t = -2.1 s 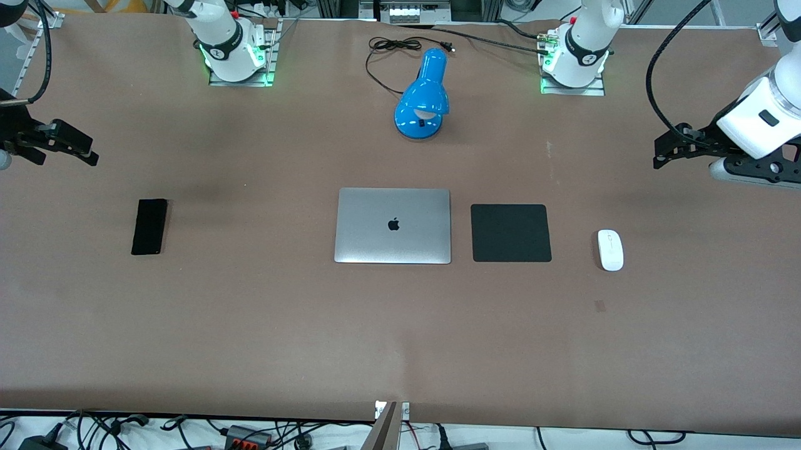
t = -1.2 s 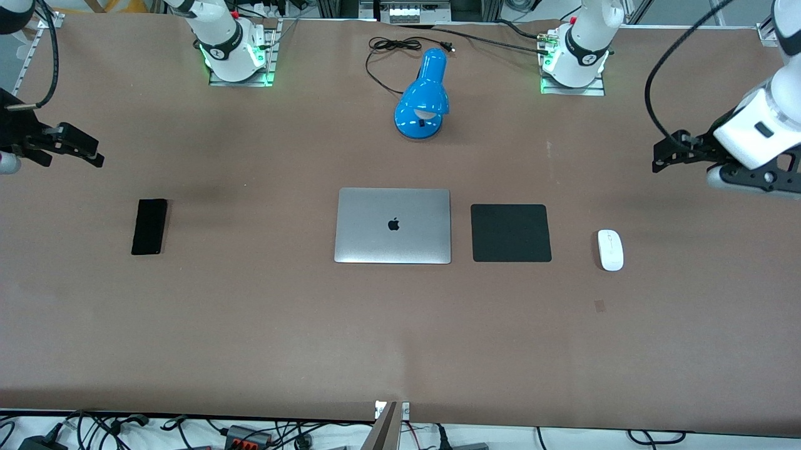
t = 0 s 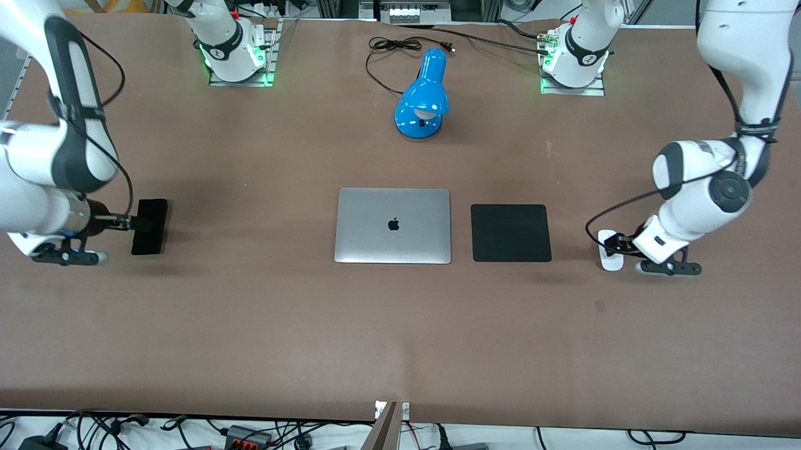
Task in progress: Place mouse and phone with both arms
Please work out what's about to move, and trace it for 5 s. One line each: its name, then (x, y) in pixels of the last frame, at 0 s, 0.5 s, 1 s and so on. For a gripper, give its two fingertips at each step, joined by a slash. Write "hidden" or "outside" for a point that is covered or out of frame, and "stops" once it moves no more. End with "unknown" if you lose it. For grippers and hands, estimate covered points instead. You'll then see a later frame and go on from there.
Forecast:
black phone: (149, 226) (149, 226) (149, 226) (149, 226) (148, 226) (148, 226) (152, 228) (161, 231) (206, 236) (256, 241) (280, 235)
white computer mouse: (609, 250) (609, 250) (612, 251) (613, 252) (576, 247) (538, 241) (524, 238) stops
robot's left gripper: (608, 253)/(643, 255) (598, 253)/(631, 254) (600, 255)/(621, 256) (604, 257)/(626, 259) (578, 248)/(601, 251) (526, 244)/(548, 246) (511, 242)/(532, 242) (509, 241)/(530, 242) (506, 243)/(538, 243) (548, 252)/(586, 251) (617, 223)/(665, 227)
robot's right gripper: (110, 224)/(147, 227) (124, 234)/(157, 238) (127, 229)/(158, 234) (129, 227)/(160, 232) (131, 225)/(161, 231) (135, 226)/(160, 230) (135, 226)/(160, 230) (145, 231)/(172, 233) (197, 242)/(224, 242) (244, 243)/(271, 244) (266, 238)/(293, 237)

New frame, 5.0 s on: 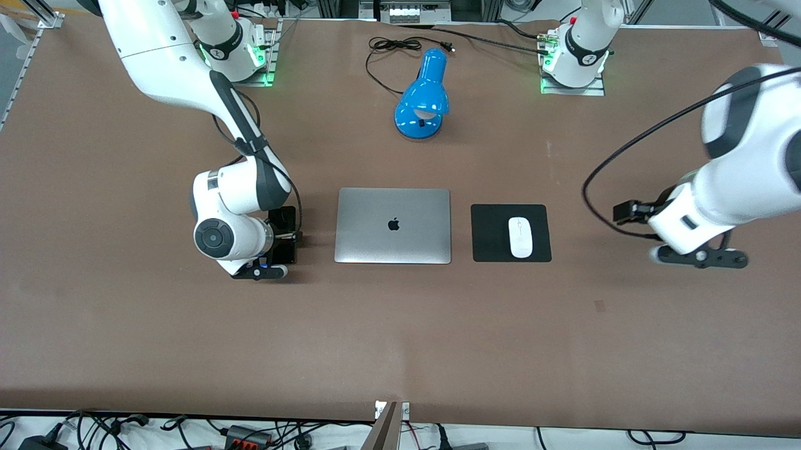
black phone: (282, 235) (296, 228) (303, 226) stops
robot's left gripper: (619, 221)/(667, 224) (650, 206)/(699, 209) (661, 189)/(710, 189) (658, 183)/(709, 185) (648, 182)/(699, 185) (649, 183)/(700, 186) stops
robot's right gripper: (267, 237)/(293, 237) (283, 230)/(309, 229) (289, 228)/(315, 229) (287, 229)/(317, 230) (255, 232)/(291, 234) (154, 225)/(199, 228) (40, 215)/(90, 219) (37, 207)/(87, 208) (47, 185)/(96, 186) (55, 176)/(103, 177) (51, 172)/(100, 172)

